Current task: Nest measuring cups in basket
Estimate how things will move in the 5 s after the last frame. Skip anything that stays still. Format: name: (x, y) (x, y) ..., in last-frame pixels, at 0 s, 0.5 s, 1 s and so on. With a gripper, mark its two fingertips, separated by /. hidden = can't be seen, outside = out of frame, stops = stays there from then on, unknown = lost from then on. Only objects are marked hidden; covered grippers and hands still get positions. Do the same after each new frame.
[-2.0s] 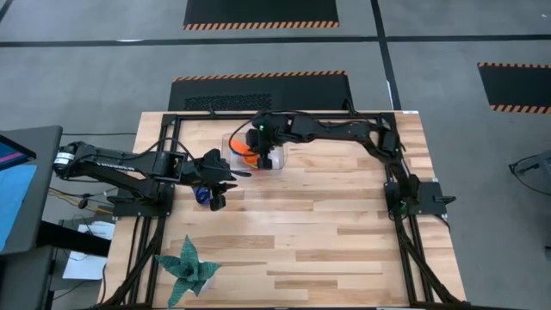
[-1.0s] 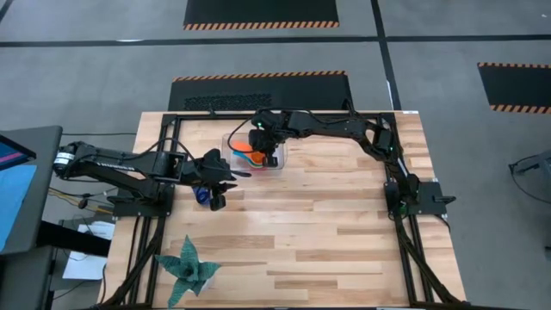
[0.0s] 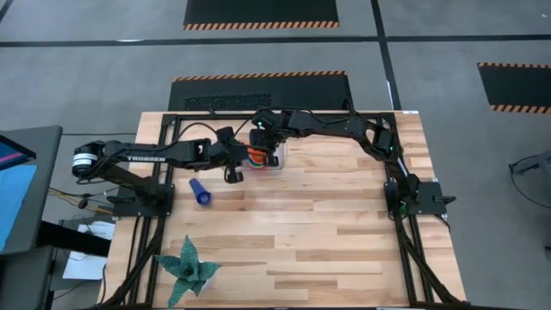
robot's left gripper: (245, 151)/(246, 154) (241, 146)/(242, 149) (241, 145)/(241, 148) (241, 146)/(242, 148) (234, 149)/(235, 152) (195, 162)/(196, 165) (183, 168)/(184, 171) (183, 172)/(184, 175) (202, 169)/(202, 172) (200, 165)/(202, 167) (208, 184)/(209, 186)
robot's right gripper: (256, 152)/(256, 150) (256, 152)/(256, 150) (256, 152)/(256, 150) (256, 151)/(256, 147) (273, 141)/(274, 137) (315, 159)/(317, 155) (352, 196)/(356, 192) (318, 225)/(321, 222) (280, 173)/(281, 169) (278, 160)/(279, 157) (279, 168)/(280, 164)

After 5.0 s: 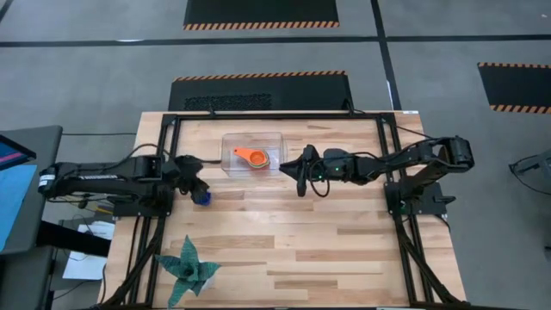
robot's left gripper: (208, 184)/(209, 186) (204, 190)/(205, 193) (207, 199)/(208, 201) (208, 200)/(210, 208) (203, 196)/(205, 205) (204, 197)/(205, 207) (204, 200)/(205, 210) (225, 208)/(225, 208) (250, 163)/(250, 163) (259, 160)/(259, 160) (260, 161)/(260, 161)
robot's right gripper: (279, 168)/(280, 164) (281, 169)/(283, 165) (285, 174)/(287, 170) (288, 176)/(289, 173) (287, 181)/(289, 177) (287, 181)/(289, 177) (288, 181)/(290, 178) (288, 181)/(290, 178) (288, 184)/(289, 180) (288, 185)/(289, 181) (288, 190)/(289, 187)

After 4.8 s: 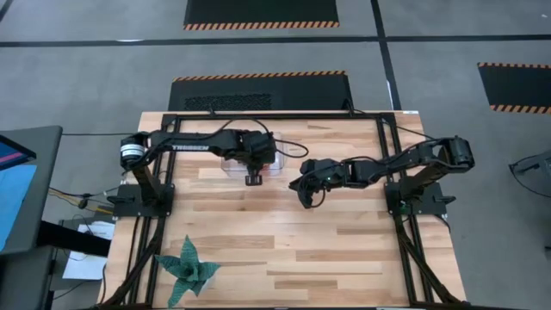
robot's left gripper: (262, 163)/(262, 163) (260, 160)/(260, 162) (257, 159)/(257, 162) (234, 161)/(235, 165) (255, 158)/(256, 161) (230, 166)/(231, 170) (207, 179)/(207, 182) (208, 182)/(207, 185) (211, 178)/(210, 181) stops
robot's right gripper: (288, 187)/(289, 183) (288, 193)/(289, 189) (288, 193)/(289, 189) (290, 193)/(291, 189) (285, 203)/(285, 200) (318, 202)/(315, 197) (353, 199)/(350, 194) (365, 198)/(362, 194) (364, 200)/(360, 195) (365, 202)/(362, 197) (352, 189)/(351, 184)

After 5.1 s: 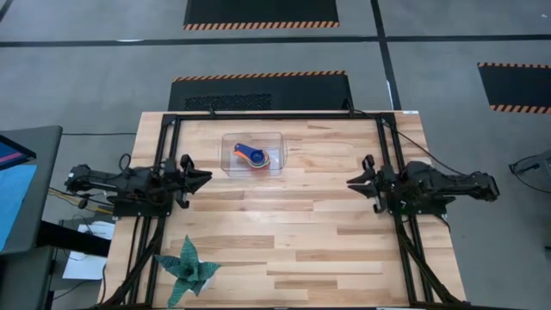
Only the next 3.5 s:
robot's left gripper: (212, 174)/(212, 177) (215, 186)/(214, 189) stops

